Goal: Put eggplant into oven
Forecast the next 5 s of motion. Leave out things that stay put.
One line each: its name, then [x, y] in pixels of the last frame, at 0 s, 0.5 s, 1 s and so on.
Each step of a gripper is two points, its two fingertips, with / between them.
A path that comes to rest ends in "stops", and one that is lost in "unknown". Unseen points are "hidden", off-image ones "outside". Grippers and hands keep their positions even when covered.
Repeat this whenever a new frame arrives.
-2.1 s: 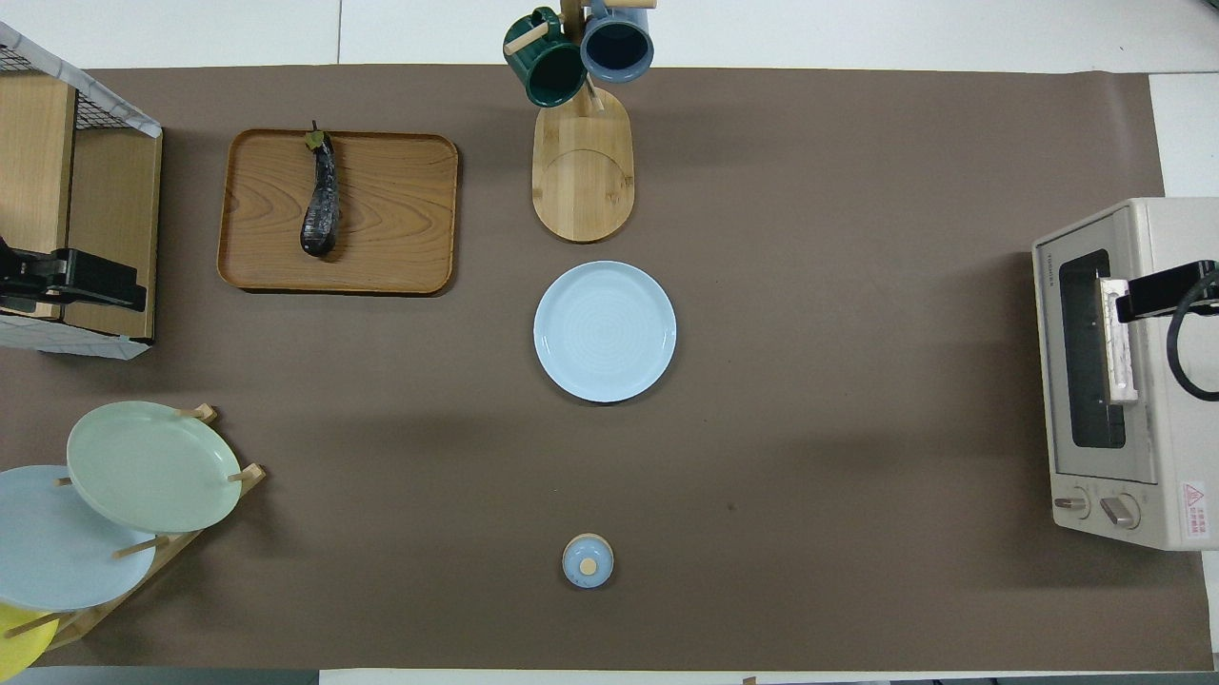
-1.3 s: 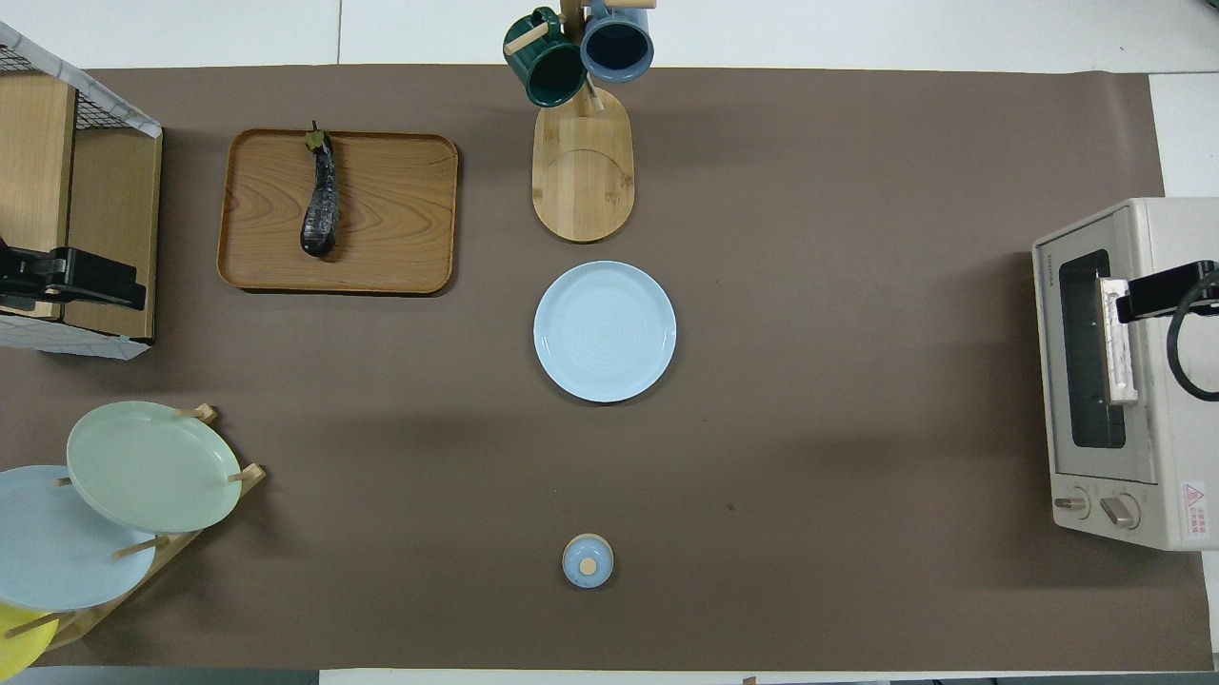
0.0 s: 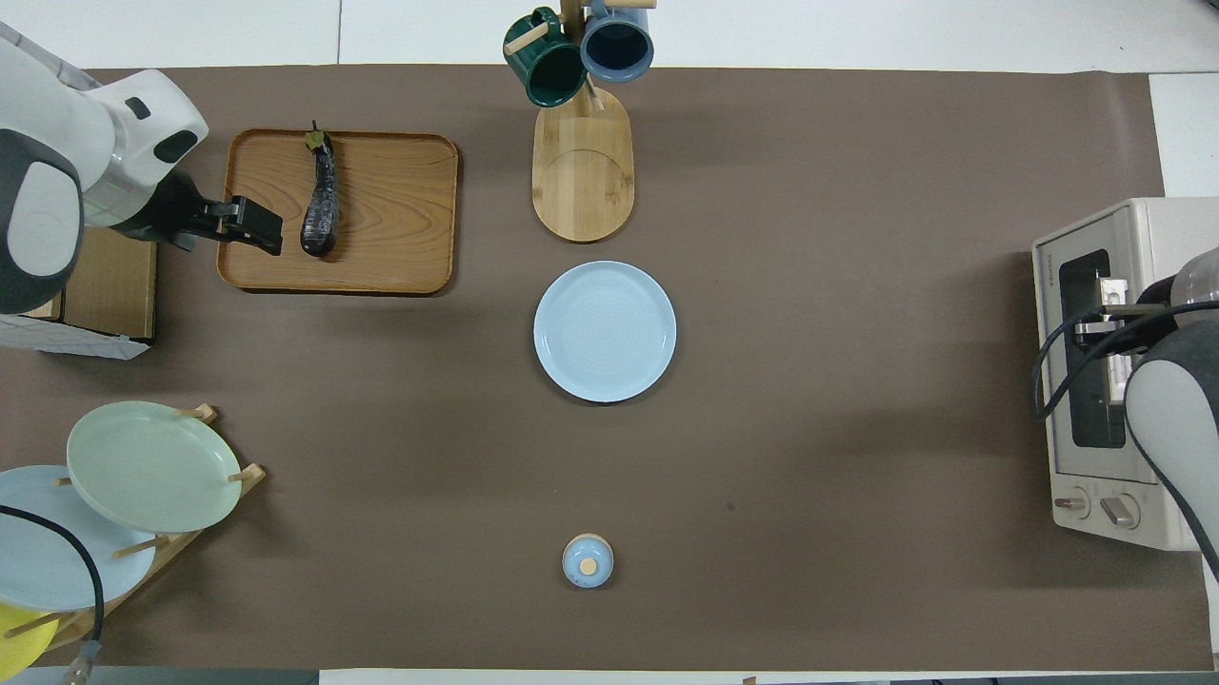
dark purple eggplant: [322, 198] [322, 198] [322, 198] [322, 198] [326, 198] [331, 195] [309, 204] [397, 249] [522, 325] [579, 345] [605, 341]
oven door with glass window: [1097, 346] [1097, 346] [1097, 346] [1095, 346] [1057, 348] [1019, 351] [999, 353] [990, 355] stops
robot's left gripper: [269, 243]/[188, 240] [316, 233]/[247, 225] [339, 227]/[275, 219] [350, 223]/[288, 213] [352, 228]/[300, 217] [341, 224]/[313, 219] [316, 231]/[285, 229] [398, 272]/[364, 270] [566, 376]/[533, 372] [624, 379]/[594, 377] [630, 370]/[598, 368]
robot's right gripper: [1091, 347]/[1090, 347] [1107, 355]/[1106, 355] [1112, 361]/[1111, 361] [1108, 360]/[1107, 360] [1043, 358]/[1043, 358] [962, 331]/[962, 331] [926, 332]/[925, 332] [915, 329]/[914, 329] [883, 296]/[883, 296] [920, 274]/[904, 273] [925, 272]/[871, 273]

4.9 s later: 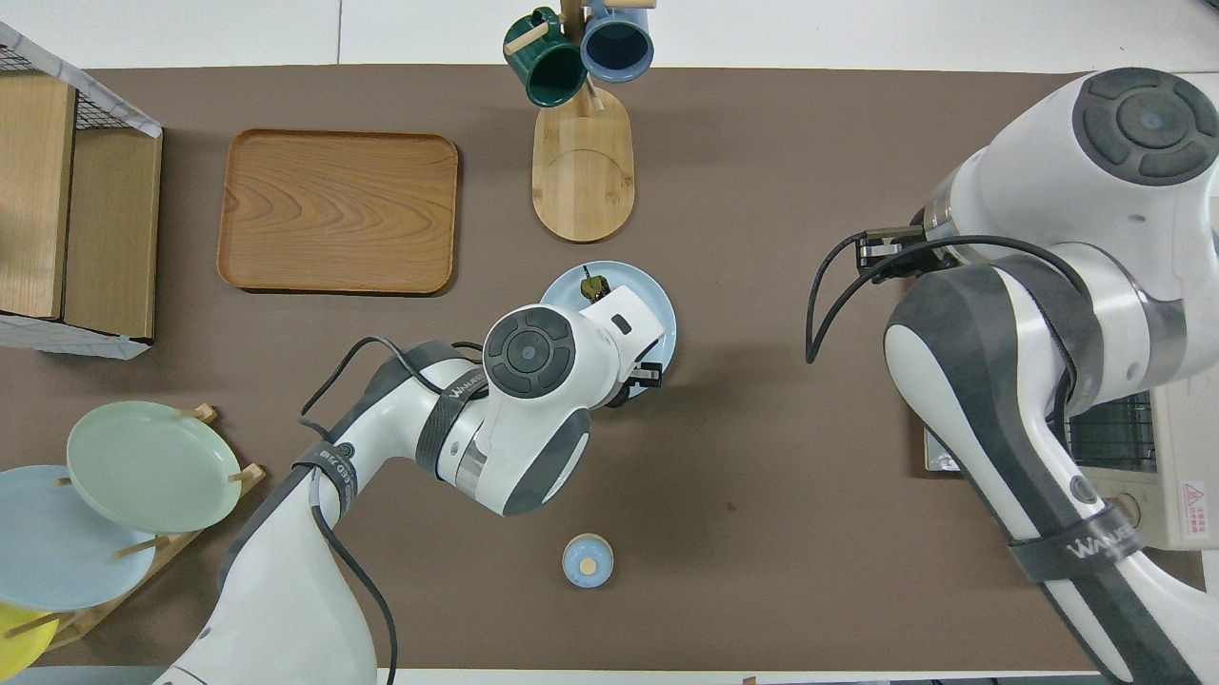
dark purple eggplant: [602, 342] [614, 337] [615, 337] hidden [615, 337] [615, 337] [625, 334] [698, 325] [863, 318] hidden hidden
light blue plate: [604, 331] [604, 331] [604, 331] [604, 331] [604, 331] [604, 331] [615, 330] [686, 321] [850, 318] hidden hidden
robot's left gripper: [629, 371]/[599, 370] [617, 353]/[549, 351] [456, 288]/[382, 286] [335, 258]/[261, 257] [257, 247]/[174, 244] [184, 277]/[87, 271] [166, 301]/[64, 299] [172, 303]/[70, 300] [132, 323]/[24, 315] [127, 318]/[16, 314] [123, 317]/[15, 320]
robot's right gripper: [917, 272]/[877, 273] [939, 271]/[864, 271] [892, 249]/[809, 250] [662, 273]/[585, 271] [573, 313]/[506, 318] [564, 320]/[521, 324] [546, 323]/[540, 324] [610, 321]/[608, 321] [788, 304]/[786, 304] [965, 329]/[963, 329] [1012, 343]/[1010, 342]

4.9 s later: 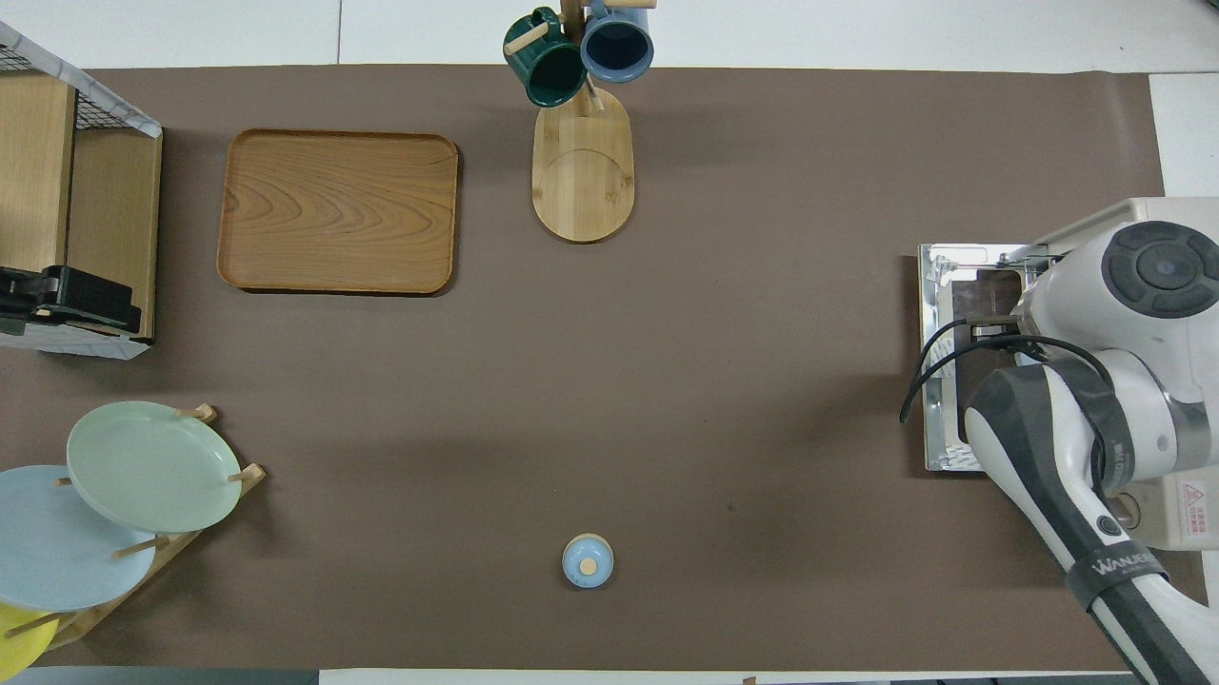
oven door with glass window: [988, 356] [988, 356] [988, 356] [988, 356] [988, 356] [988, 356] [988, 356] [988, 356] [1014, 352] [1074, 346] [1097, 346]
robot's right gripper: [1015, 342]/[1012, 342] [1014, 341]/[1009, 341] [1031, 339]/[985, 338] [908, 303]/[904, 302] [880, 338]/[879, 338] [898, 356]/[897, 356] [910, 364]/[910, 364] [913, 363]/[912, 363] [961, 344]/[961, 345] [1084, 336]/[1081, 337] [1117, 335]/[1096, 336]

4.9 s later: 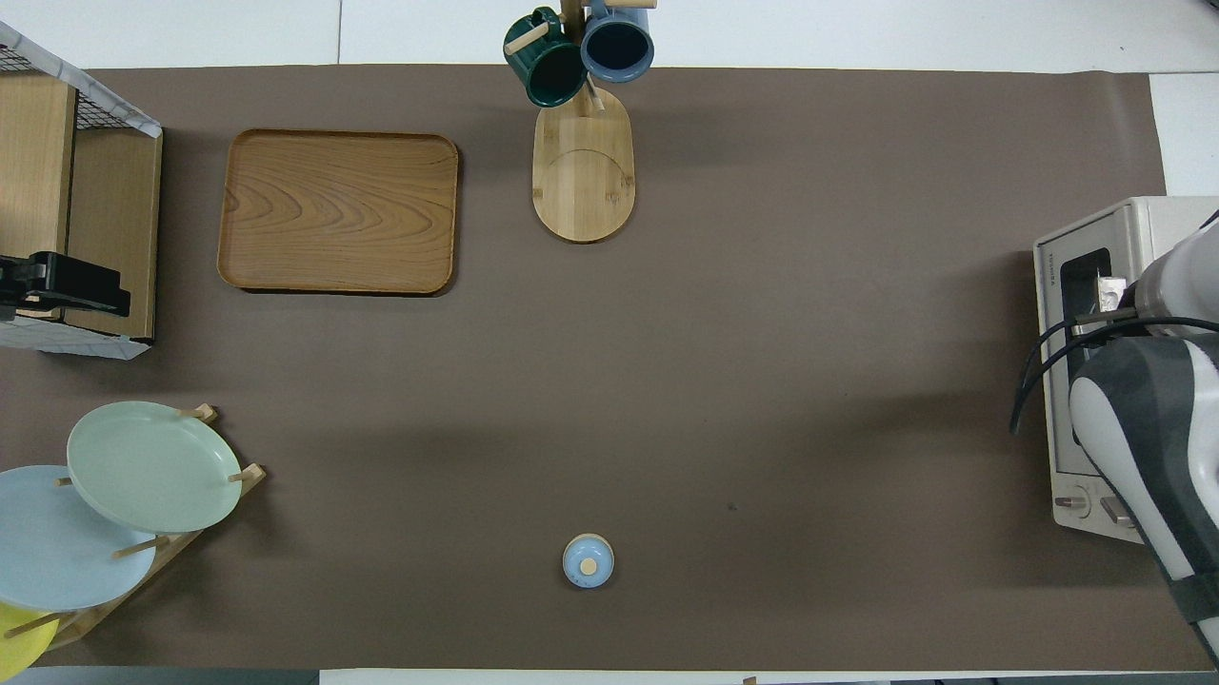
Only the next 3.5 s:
robot's right gripper: [1113, 336]/[1103, 337] [1145, 316]/[1088, 316] [1190, 312]/[1091, 312] [1217, 317]/[1116, 314] [1215, 312]/[1113, 311] [1212, 310]/[1111, 308] outside/[1149, 297] outside/[1151, 298]

